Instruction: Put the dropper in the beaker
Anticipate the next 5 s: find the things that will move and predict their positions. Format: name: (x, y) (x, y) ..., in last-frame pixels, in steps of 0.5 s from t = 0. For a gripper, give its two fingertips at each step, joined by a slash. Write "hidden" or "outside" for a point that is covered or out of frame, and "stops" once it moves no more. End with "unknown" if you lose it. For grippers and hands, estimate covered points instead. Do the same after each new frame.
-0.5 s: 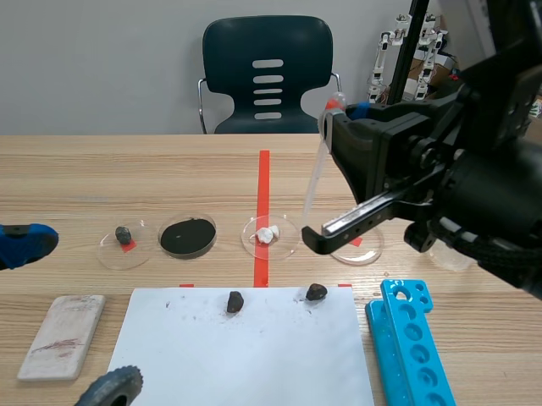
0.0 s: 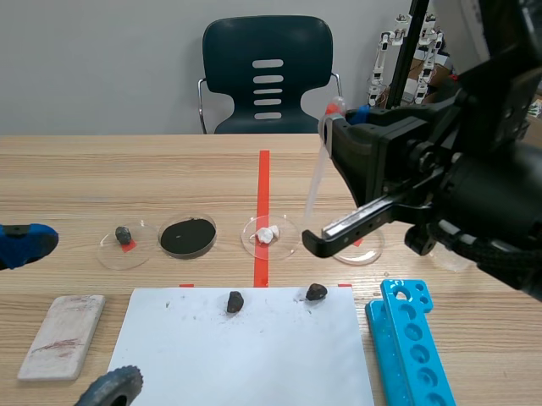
clear plastic dropper with red tape: (323, 155) (398, 162) (473, 169) (530, 176) (514, 183) (498, 189) (489, 202) (484, 217) (487, 218) stops
right gripper: (347, 116)/(326, 125) outside outside outside outside (515, 169)/(497, 174) (516, 176)/(492, 181) (517, 187)/(484, 192) (524, 186)/(475, 193) (532, 185)/(467, 194) (539, 184)/(461, 195)

